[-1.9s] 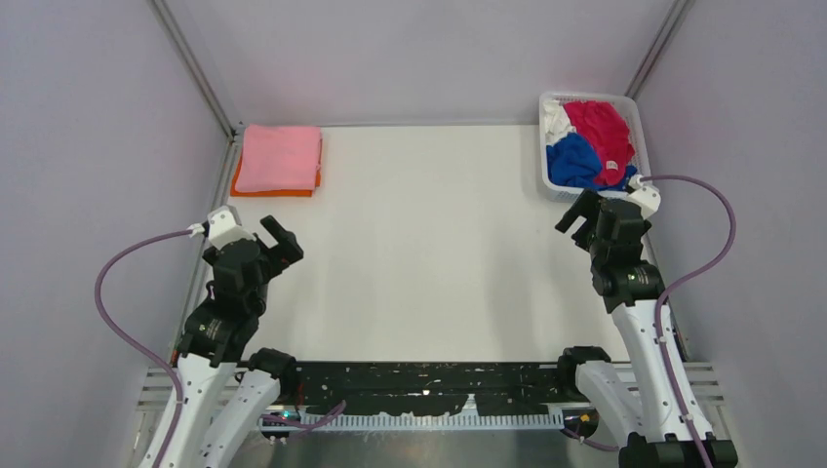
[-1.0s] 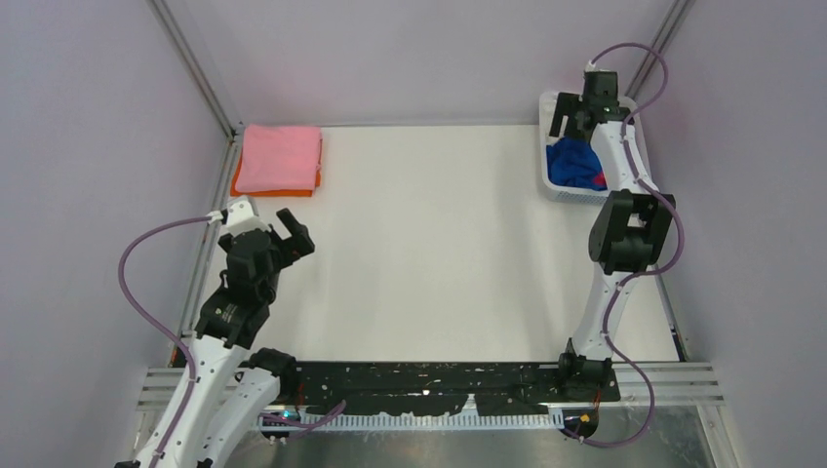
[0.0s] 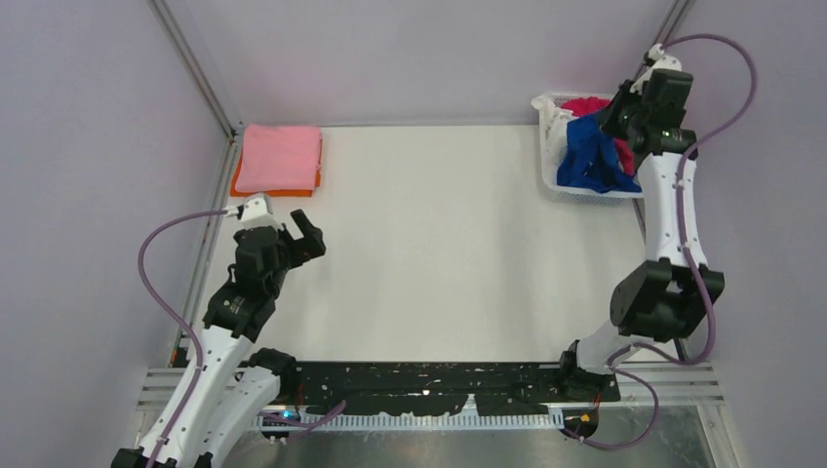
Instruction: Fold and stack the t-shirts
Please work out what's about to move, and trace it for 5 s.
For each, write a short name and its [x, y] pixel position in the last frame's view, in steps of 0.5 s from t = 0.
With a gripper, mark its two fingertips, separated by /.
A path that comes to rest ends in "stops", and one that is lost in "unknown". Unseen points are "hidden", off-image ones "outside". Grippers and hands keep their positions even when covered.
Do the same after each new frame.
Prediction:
blue printed t-shirt: [594, 155] [515, 151] [440, 242] [416, 280] [419, 279] [419, 279] [418, 279] [421, 279] [411, 284] [411, 284] [420, 275]
white t-shirt: [554, 132] [573, 154] [576, 147] stops
robot's left gripper: [281, 242]/[318, 229] [287, 243]/[323, 231] [279, 252]/[314, 236] [311, 278]/[343, 267] [357, 338]/[385, 334] [370, 333]/[383, 331] [376, 322]/[376, 322] [370, 322]/[371, 322] [362, 338]/[365, 338] [360, 331]/[361, 331] [298, 232]/[299, 232]
robot's right gripper: [599, 118]/[603, 119] [502, 87]/[506, 86] [456, 141]/[459, 138] [504, 224]/[537, 231] [513, 220]/[546, 229] [513, 220]/[546, 228] [474, 240]/[507, 242] [481, 245]/[488, 245] [492, 239]/[495, 239] [500, 235]/[502, 236] [564, 174]/[566, 174]

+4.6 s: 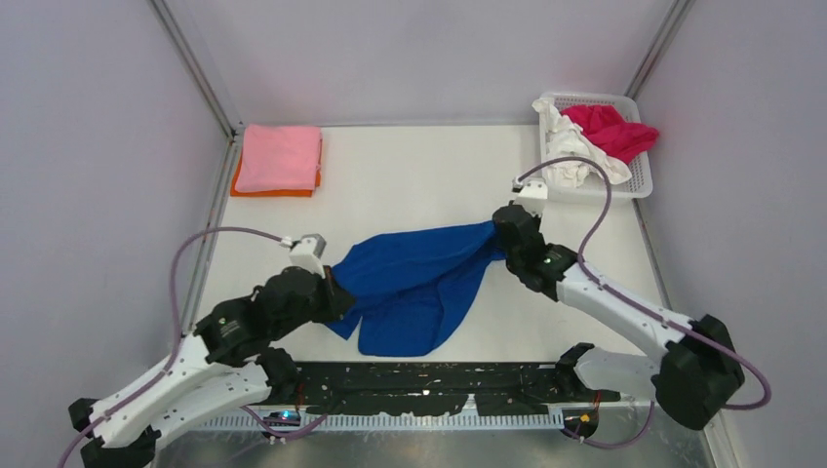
blue printed t-shirt: [412, 283] [423, 272] [431, 257] [430, 244] [433, 255] [433, 254] [433, 251] [434, 240] [436, 232] stops
robot's left gripper: [354, 298]/[354, 298] [275, 222]/[276, 222] [232, 206]/[232, 206] [289, 139]/[290, 138] [304, 177]/[338, 168] [329, 254]/[362, 241] [335, 270]/[365, 254] [328, 252]/[356, 234] [326, 239]/[354, 221] [329, 268]/[359, 253] [335, 268]/[364, 253]
robot's right gripper: [513, 222]/[514, 222] [602, 167]/[603, 167] [642, 161]/[644, 160] [545, 90]/[547, 89] [461, 164]/[494, 157] [496, 207]/[531, 212] [504, 264]/[536, 275] [507, 245]/[534, 261] [514, 230]/[544, 244] [523, 280]/[551, 291] [503, 293]/[516, 297]

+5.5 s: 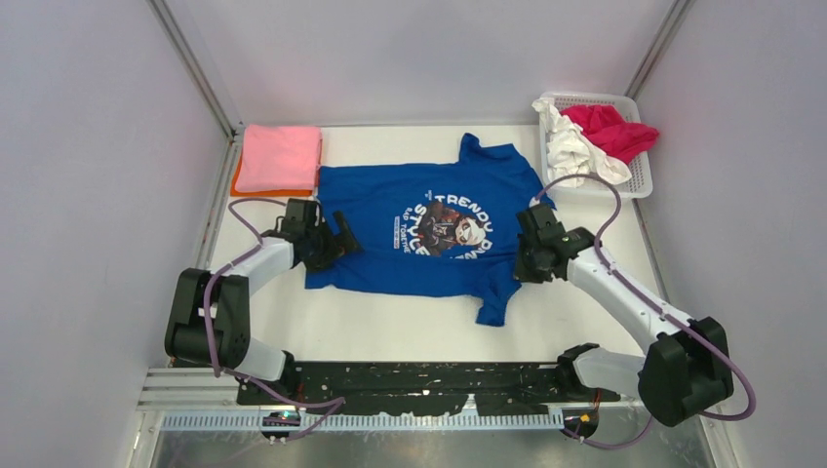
robot's left gripper: [331, 265]/[360, 248] [330, 266]/[358, 250] [305, 282]/[336, 263] [301, 299]/[332, 279] [299, 298]/[330, 277] [294, 310]/[324, 287] [304, 319]/[322, 305] [312, 303]/[320, 297] [314, 294]/[315, 293] stops
robot's right gripper: [518, 279]/[519, 279] [535, 285]/[578, 288] [504, 265]/[541, 270] [473, 331]/[507, 327] [491, 268]/[527, 270] [503, 256]/[541, 259] [503, 262]/[540, 265] [506, 265]/[543, 268] [506, 286]/[543, 289] [488, 301]/[524, 303] [495, 296]/[517, 298]

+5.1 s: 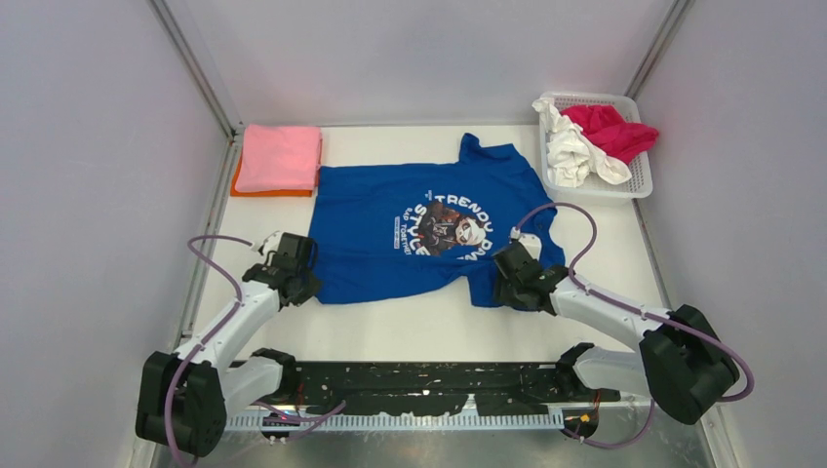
blue printed t-shirt: [437, 229] [437, 234] [434, 244] [430, 256] [434, 246] [436, 236] stops
robot's left gripper: [312, 291]/[313, 291] [307, 294]/[308, 294] [297, 321]/[298, 320] [307, 317]/[308, 317] [309, 286]/[310, 286] [305, 265]/[306, 264] [297, 259]/[310, 246] [303, 262]/[329, 236] [316, 278]/[343, 255] stops
robot's right gripper: [498, 297]/[515, 298] [511, 317]/[513, 317] [507, 358]/[508, 358] [506, 341]/[508, 341] [510, 289]/[511, 289] [508, 257]/[510, 257] [499, 215]/[512, 215] [485, 241]/[518, 241] [465, 248]/[495, 249] [489, 191]/[522, 194] [462, 249]/[494, 250]

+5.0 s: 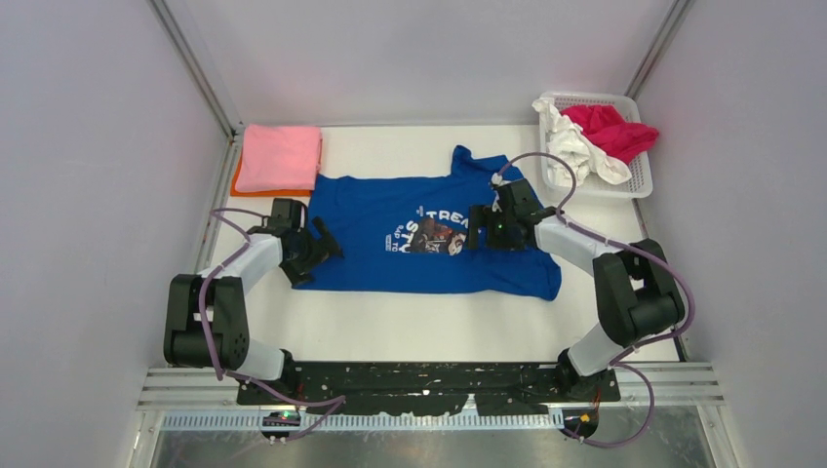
blue printed t-shirt: [433, 231] [433, 231] [433, 231] [432, 231] [432, 231] [435, 239] [438, 273] stops
robot's left gripper: [313, 278]/[341, 256] [313, 278]/[341, 256] [313, 278]/[341, 256] [312, 278]/[341, 256] [316, 269]/[344, 247] [333, 272]/[360, 252] [329, 315]/[357, 296] [302, 250]/[333, 227] [303, 224]/[328, 205] [306, 234]/[327, 216] [306, 238]/[326, 219]
robot's right gripper: [466, 245]/[497, 246] [434, 218]/[464, 217] [460, 248]/[493, 246] [489, 215]/[522, 216] [464, 240]/[498, 236] [465, 267]/[498, 264] [481, 303]/[515, 300] [484, 224]/[519, 226] [485, 226]/[519, 229] [485, 228]/[518, 231] [487, 264]/[519, 270]

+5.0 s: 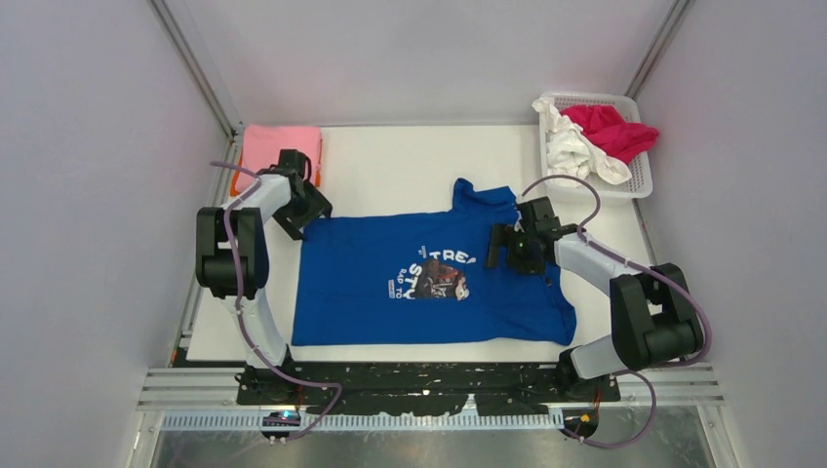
blue printed t-shirt: [438, 275] [450, 272] [452, 271] [452, 271] [455, 271] [457, 271] [467, 270] [474, 270] stops
robot's left gripper: [306, 237]/[326, 219] [308, 236]/[328, 217] [314, 225]/[334, 206] [317, 218]/[339, 202] [321, 223]/[345, 209] [329, 216]/[352, 203] [333, 221]/[355, 208] [335, 221]/[354, 211] [338, 223]/[356, 215] [338, 223]/[356, 211] [344, 219]/[356, 211]
robot's right gripper: [486, 266]/[518, 271] [500, 257]/[531, 267] [505, 260]/[537, 268] [517, 262]/[549, 272] [520, 261]/[553, 272] [521, 261]/[554, 271] [532, 259]/[566, 271] [541, 260]/[575, 272] stops

